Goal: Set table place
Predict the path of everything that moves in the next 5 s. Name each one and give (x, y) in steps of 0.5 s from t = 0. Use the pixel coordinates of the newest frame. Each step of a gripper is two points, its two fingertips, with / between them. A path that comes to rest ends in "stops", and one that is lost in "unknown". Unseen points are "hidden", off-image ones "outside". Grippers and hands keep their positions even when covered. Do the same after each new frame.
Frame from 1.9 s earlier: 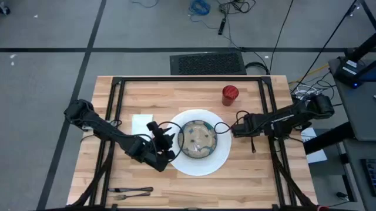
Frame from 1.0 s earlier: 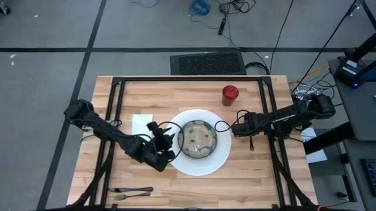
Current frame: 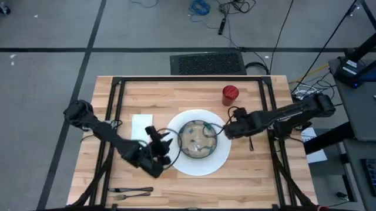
metal table knife: (130, 189) (130, 189) (130, 189) (130, 189) (130, 189) (135, 185) (145, 173) (151, 167) (153, 168) (154, 170) (154, 171)
left gripper: (170, 132)/(173, 138) (146, 163)/(148, 170) (132, 183)/(132, 190) (132, 185)/(133, 192) (133, 187)/(133, 192) (138, 184)/(138, 187) (148, 172)/(148, 175) (155, 166)/(155, 168) (156, 167)/(156, 170) (156, 169)/(156, 172) (155, 170)/(155, 173)
right gripper: (237, 128)/(246, 127) (210, 144)/(214, 138) (192, 153)/(192, 145) (191, 154)/(191, 146) (191, 155)/(192, 147) (186, 159)/(186, 151) (174, 169)/(174, 161) (166, 175)/(166, 166) (165, 173)/(165, 167) (164, 172)/(164, 168) (164, 173)/(164, 169)

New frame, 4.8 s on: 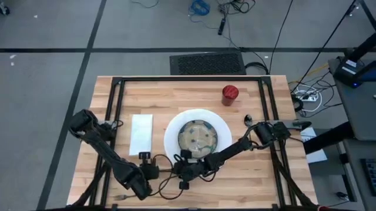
metal table knife: (154, 171) (154, 172) (154, 173) (155, 173) (156, 173) (164, 171) (200, 162) (230, 141) hidden hidden hidden
left gripper: (155, 169)/(155, 172) (155, 171)/(155, 173) (154, 172)/(154, 175) (155, 172)/(155, 175) (156, 171)/(156, 175) (155, 169)/(156, 173) (147, 157)/(150, 164) (155, 149)/(158, 155) (157, 150)/(160, 156) (158, 150)/(161, 156) (159, 147)/(162, 152)
right gripper: (163, 172)/(164, 169) (164, 173)/(164, 170) (164, 174)/(164, 172) (165, 174)/(165, 172) (166, 174)/(166, 172) (173, 173)/(173, 170) (205, 166)/(207, 164) (234, 146)/(236, 144) (239, 137)/(241, 135) (248, 109)/(251, 108) (255, 97)/(258, 97)

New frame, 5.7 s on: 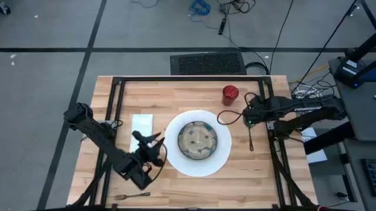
metal table knife: hidden hidden (247, 129) (243, 132) (239, 135) stops
left gripper: (161, 132)/(164, 138) (163, 124)/(166, 128) (163, 126)/(167, 131) (164, 133)/(167, 138) (164, 139)/(167, 145) stops
right gripper: (257, 114)/(260, 114) (254, 125)/(257, 125) (247, 137)/(250, 136) (243, 141)/(246, 140) (239, 145)/(242, 144) (240, 144)/(243, 144) (241, 144)/(244, 143) (241, 144)/(244, 143) (241, 144)/(246, 143) (240, 141)/(247, 140) (238, 135)/(245, 134)

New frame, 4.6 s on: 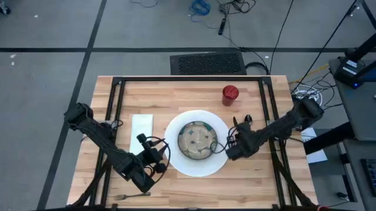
right gripper: (240, 139)/(247, 138) (238, 134)/(244, 133) (240, 133)/(244, 132) (239, 133)/(243, 133) (239, 133)/(242, 133) (239, 133)/(242, 132) (240, 133)/(243, 132) stops

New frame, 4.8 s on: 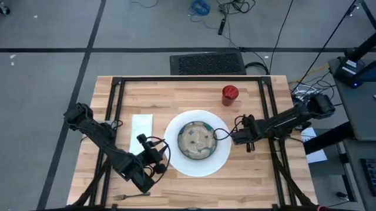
metal table knife: (246, 134) (241, 134) (239, 134) (239, 134) (240, 133) (245, 132) (246, 132) (242, 133) stops
right gripper: (244, 134)/(248, 134) (239, 134)/(243, 134) (237, 133)/(240, 133) (237, 133)/(241, 133) (239, 133)/(242, 133) (243, 132)/(247, 132) (244, 132)/(247, 133) (240, 133)/(244, 133) (238, 133)/(243, 133) (239, 132)/(246, 132) (244, 131)/(251, 131)

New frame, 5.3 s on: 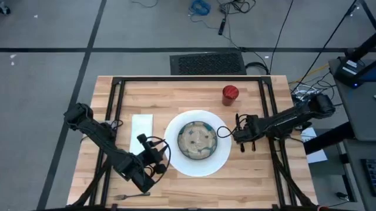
right gripper: (248, 132)/(254, 132) (250, 135)/(256, 135) (250, 137)/(255, 137) (250, 138)/(253, 138) (250, 138)/(253, 138) (249, 138)/(252, 138) (249, 138)/(252, 138) (248, 138)/(252, 138) (247, 139)/(253, 139) (246, 143)/(253, 143) (246, 144)/(253, 144)

